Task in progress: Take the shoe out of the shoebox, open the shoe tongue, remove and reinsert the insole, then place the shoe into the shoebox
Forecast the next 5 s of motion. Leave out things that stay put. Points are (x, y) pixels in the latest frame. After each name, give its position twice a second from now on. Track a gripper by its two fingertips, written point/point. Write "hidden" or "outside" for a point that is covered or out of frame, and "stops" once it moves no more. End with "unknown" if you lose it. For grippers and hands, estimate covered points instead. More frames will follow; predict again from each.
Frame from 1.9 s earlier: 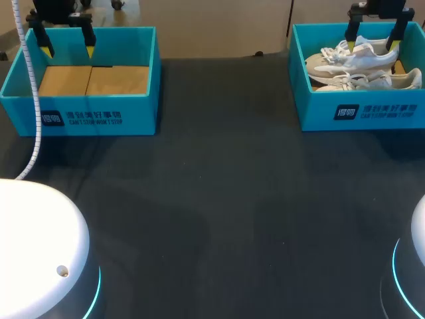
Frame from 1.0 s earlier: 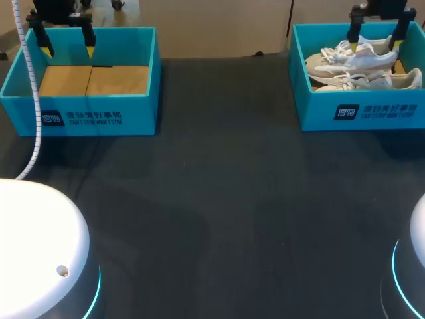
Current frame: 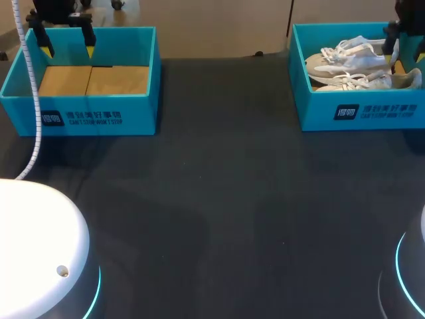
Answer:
white sneaker: (367, 92) (367, 92) (367, 92) (367, 92) (367, 91) (367, 91) (367, 89) (369, 72) (375, 54) (376, 38) (357, 43)
robot's right gripper: (388, 62)/(414, 61) (399, 71)/outside (402, 77)/outside (405, 82)/outside (400, 91)/(424, 89) (404, 97)/(420, 96) (413, 94)/(418, 93) (419, 71)/(424, 71) outside outside outside

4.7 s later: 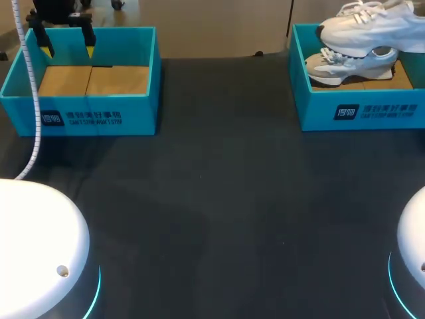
white sneaker: (376, 31) (345, 51) (314, 70) (303, 90) (278, 118) (237, 168) (218, 200) (217, 217) (219, 221) stops
robot's right gripper: outside outside (387, 70)/(394, 70) (375, 90)/(382, 90) (356, 111)/(363, 111) (311, 162)/(317, 162) (288, 196)/(294, 196) (284, 212)/(290, 212) (285, 220)/(291, 220) (285, 220)/(291, 221) (270, 216)/(292, 218)

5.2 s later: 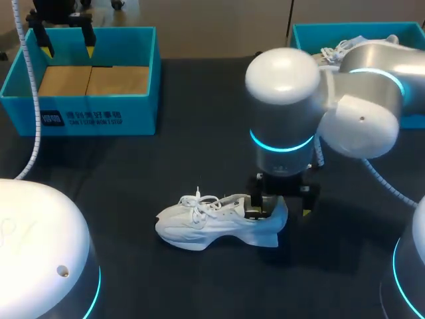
robot's right gripper: (265, 211)/(298, 214) (273, 204)/(311, 194) (287, 206)/(318, 189) (285, 199)/(311, 182) (308, 206)/(318, 181) (315, 213)/(320, 182) (316, 219)/(317, 186) (316, 222)/(317, 191) (316, 226)/(315, 194) (312, 230)/(310, 198) (298, 231)/(296, 199)

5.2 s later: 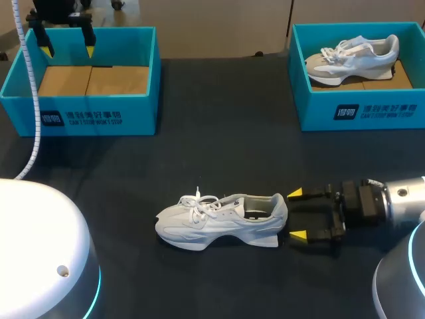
robot's left gripper: (54, 55)/(89, 55) (54, 55)/(89, 55) (54, 55)/(89, 55) (54, 55)/(89, 55) (54, 55)/(89, 55) (54, 55)/(89, 55) (54, 55)/(89, 55) (66, 65)/(103, 63) (92, 99)/(131, 96) (99, 113)/(140, 110) (117, 131)/(159, 128)
robot's right gripper: (291, 234)/(289, 201) (280, 235)/(278, 202) (272, 234)/(270, 202) (265, 235)/(263, 203) (258, 237)/(256, 205) (256, 235)/(253, 207) stops

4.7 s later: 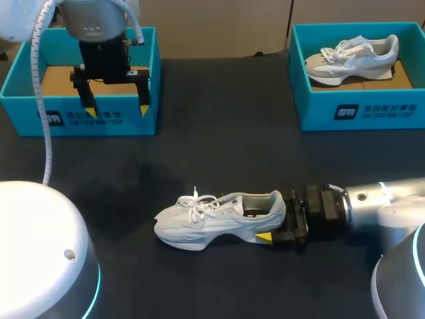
robot's left gripper: (99, 114)/(140, 111) (133, 143)/(175, 139) (167, 179)/(209, 176) (195, 187)/(237, 188) (206, 187)/(246, 189) (217, 197)/(254, 201) (213, 200)/(249, 205) (208, 203)/(243, 209) (203, 203)/(237, 212) (200, 203)/(230, 209) (204, 208)/(230, 212)

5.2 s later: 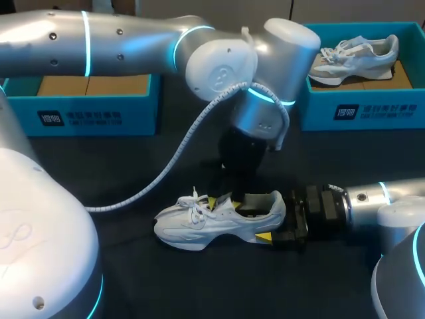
robot's left gripper: (211, 207)/(226, 210) (216, 205)/(230, 208) (224, 204)/(226, 205) (205, 202)/(207, 202) (180, 207)/(182, 206) (173, 212)/(175, 212) (157, 216)/(172, 213) (155, 198)/(182, 194) (183, 177)/(198, 179) (205, 176)/(205, 177) (210, 174)/(210, 174)

